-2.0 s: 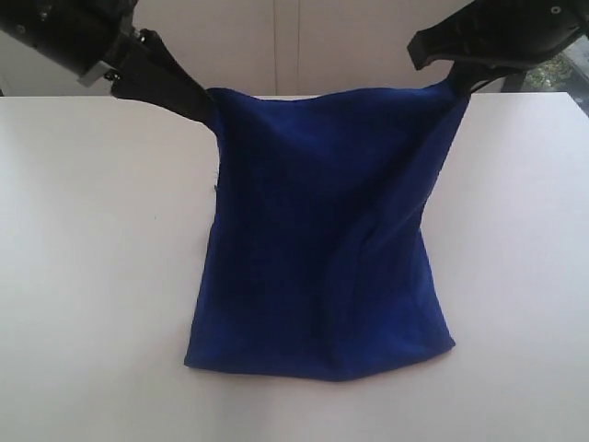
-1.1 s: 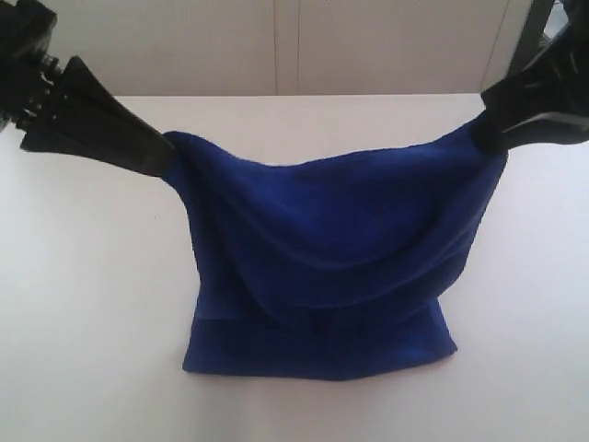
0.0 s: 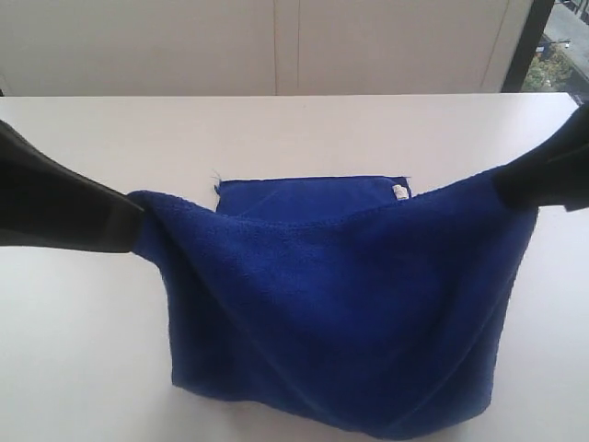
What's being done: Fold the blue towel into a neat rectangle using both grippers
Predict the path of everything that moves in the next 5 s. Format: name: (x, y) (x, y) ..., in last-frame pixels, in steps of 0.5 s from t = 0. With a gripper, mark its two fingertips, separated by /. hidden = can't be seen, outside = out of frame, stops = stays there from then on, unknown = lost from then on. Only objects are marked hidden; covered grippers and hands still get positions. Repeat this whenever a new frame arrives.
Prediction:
blue towel: (337, 299) (322, 304) (329, 293) (325, 281) (324, 271) (323, 261) (322, 255) (320, 262) (316, 259) (316, 265) (317, 269)
robot's left gripper: (127, 229)/(128, 229) (101, 248)/(103, 249) (153, 203)/(156, 204) (165, 177)/(168, 177) (184, 141)/(187, 141) (199, 131)/(202, 131) (208, 131)/(211, 131) (220, 129)/(223, 129) (224, 141)/(226, 141) (217, 160)/(220, 160) (202, 156)/(228, 156)
robot's right gripper: (504, 187)/(506, 187) (496, 174)/(497, 173) (475, 135)/(476, 135) (449, 133)/(450, 132) (437, 108)/(438, 108) (425, 111)/(426, 111) (417, 104)/(418, 104) (398, 111)/(399, 111) (388, 125)/(389, 125) (382, 139)/(382, 139) (381, 141)/(382, 141)

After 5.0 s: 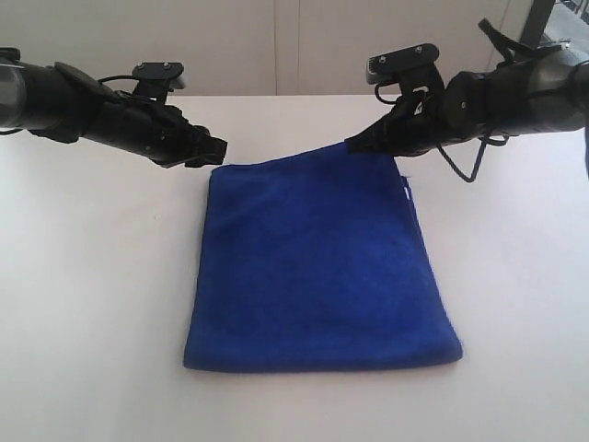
robot's left gripper: (202, 156)/(228, 156) (204, 158)/(232, 158) (203, 146)/(231, 146) (208, 150)/(235, 150) (237, 162)/(250, 160) (230, 171)/(243, 169) (233, 164)/(246, 163) (246, 173)/(248, 173) (242, 175)/(244, 175) (236, 175)/(238, 175) (236, 174)/(238, 174)
robot's right gripper: (381, 141)/(382, 141) (392, 142)/(393, 142) (404, 145)/(405, 145) (401, 167)/(402, 167) (400, 166)/(401, 165) (400, 155)/(401, 155) (400, 153)/(401, 153) (400, 153)/(401, 153) (400, 153)/(401, 153) (398, 171)/(399, 171) (393, 161)/(406, 159)

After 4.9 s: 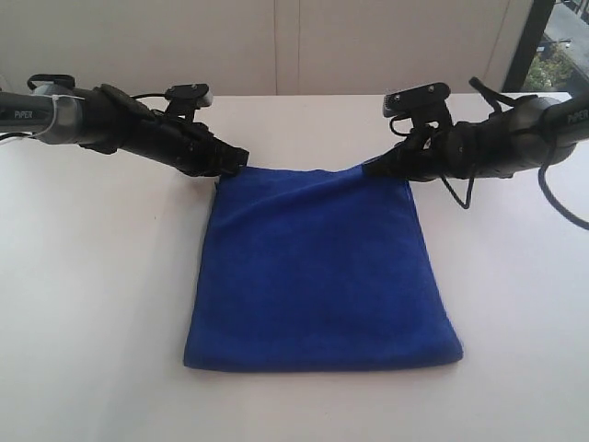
robot's right gripper: (394, 163)/(401, 161) (406, 161)/(429, 159) (394, 207)/(418, 208) (399, 220)/(409, 220) (396, 218)/(413, 217) (396, 212)/(413, 212) (395, 213)/(412, 213) (394, 217)/(411, 218) (387, 220)/(404, 221) (405, 220)/(405, 220) (413, 211)/(414, 211)

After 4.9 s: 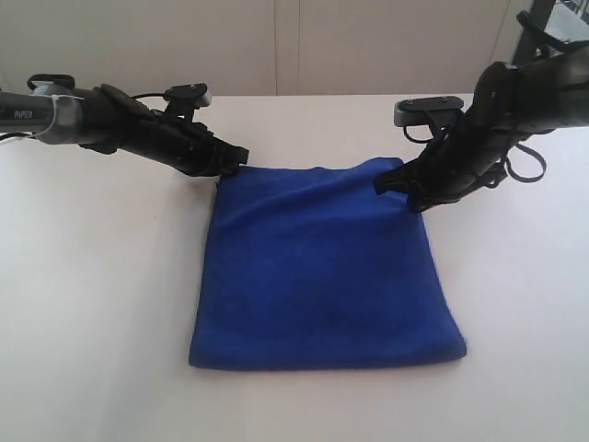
blue towel: (321, 272) (323, 271) (323, 270) (322, 270) (322, 270) (322, 270) (322, 270) (315, 267) (307, 264) stops
robot's left gripper: (235, 175)/(238, 174) (235, 175)/(238, 174) (233, 173)/(239, 172) (225, 143)/(244, 143) (249, 209)/(251, 209) (251, 221)/(253, 221) (251, 219)/(253, 219) (251, 217)/(253, 217) (232, 183)/(234, 184) (206, 176)/(208, 176) (211, 240)/(214, 240)
robot's right gripper: (412, 209)/(412, 209) (419, 213)/(419, 212) (410, 209)/(428, 207) (404, 184)/(405, 184) (395, 222)/(395, 222) (381, 206)/(381, 206) (369, 222)/(369, 222) (379, 206)/(379, 206) (387, 175)/(387, 175) (401, 190)/(401, 190) (423, 268)/(423, 268)

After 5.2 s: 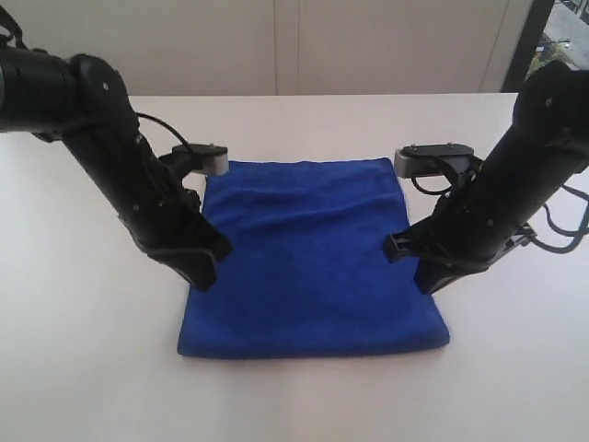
blue towel: (307, 264) (307, 264) (307, 264) (307, 264) (307, 264) (307, 264) (307, 264) (305, 272) (301, 285) (300, 269) (301, 250)
robot's left gripper: (208, 286)/(211, 286) (198, 335)/(201, 336) (191, 294)/(193, 296) (184, 331)/(184, 336) (184, 338)/(182, 365) (182, 343)/(179, 371) (182, 350)/(182, 355) (178, 346)/(178, 350) (154, 377)/(154, 382) (181, 272)/(183, 276) (186, 207)/(189, 211)
robot's right gripper: (419, 290)/(419, 290) (425, 329)/(425, 329) (424, 281)/(425, 281) (437, 347)/(441, 316) (437, 354)/(438, 317) (430, 364)/(431, 327) (430, 354)/(430, 346) (431, 351)/(431, 349) (440, 374)/(440, 372) (419, 275)/(420, 273) (410, 212)/(410, 211)

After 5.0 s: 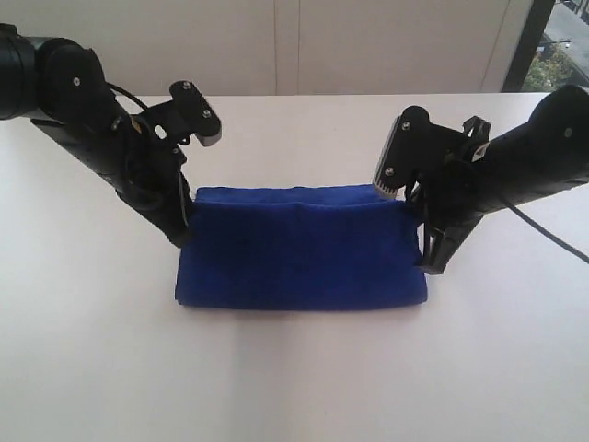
blue towel: (301, 250) (302, 233) (299, 220) (298, 214) (298, 215) (298, 215) (297, 225) stops
robot's left gripper: (186, 207)/(189, 211) (196, 184)/(199, 186) (208, 160)/(211, 162) (205, 156)/(207, 158) (199, 158)/(202, 161) (199, 159)/(201, 162) (190, 150)/(210, 170) (172, 204)/(174, 205) (216, 203)/(219, 203) (221, 233)/(223, 234) (221, 234)/(224, 235)
robot's right gripper: (410, 212)/(410, 211) (390, 174)/(390, 173) (378, 160)/(378, 159) (383, 157)/(384, 156) (383, 157)/(383, 156) (382, 159)/(384, 155) (378, 164)/(388, 149) (386, 181)/(386, 181) (367, 204)/(368, 204) (366, 235)/(366, 235) (357, 224)/(357, 224)

